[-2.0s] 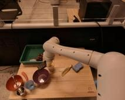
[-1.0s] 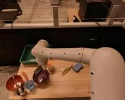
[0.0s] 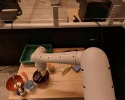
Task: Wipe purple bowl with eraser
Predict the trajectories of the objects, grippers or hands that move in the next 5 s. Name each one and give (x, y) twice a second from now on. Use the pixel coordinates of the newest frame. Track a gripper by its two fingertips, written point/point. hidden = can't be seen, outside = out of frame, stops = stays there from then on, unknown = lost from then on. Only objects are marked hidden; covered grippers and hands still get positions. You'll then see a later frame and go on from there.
black eraser: (38, 77) (39, 76) (38, 74) (36, 74) (34, 76) (33, 78) (34, 79) (37, 80) (39, 79) (39, 77) (38, 75)
robot's right gripper: (41, 74)/(40, 73) (43, 73)/(42, 73) (41, 72)/(41, 71) (38, 71)/(38, 71) (36, 73)/(35, 73) (36, 76)/(35, 76) (37, 78)/(37, 77) (40, 79)/(40, 78) (42, 78)/(41, 77) (41, 76)/(41, 75) (40, 73)/(39, 72)

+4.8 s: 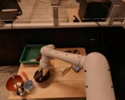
black eraser: (39, 75) (37, 76) (35, 77) (35, 80) (39, 81) (41, 79) (41, 76) (39, 75) (37, 76) (36, 78) (38, 80)
robot's right gripper: (41, 73)/(41, 73) (38, 73)/(38, 72) (37, 76)/(36, 75) (38, 79)/(37, 78) (40, 80)/(40, 79) (44, 77)/(43, 77) (44, 74)/(43, 74) (41, 73)/(40, 73) (39, 74)/(38, 74) (37, 76)/(37, 76) (39, 79)/(39, 78)

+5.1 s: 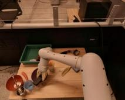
black eraser: (38, 80) (41, 80) (43, 77) (41, 75) (38, 75) (37, 76) (36, 78) (36, 79) (37, 79) (39, 77) (41, 76)
purple bowl: (39, 75) (41, 77) (43, 77) (44, 76) (44, 75) (44, 75) (44, 75) (43, 75) stops
robot's right gripper: (40, 79)/(39, 78) (43, 78)/(43, 78) (45, 76)/(45, 76) (44, 73)/(43, 73) (41, 73)/(40, 73) (39, 75)/(38, 74) (38, 76)/(37, 76) (38, 77)/(37, 77) (39, 79)/(39, 79) (42, 78)/(42, 77) (43, 75)/(42, 75)

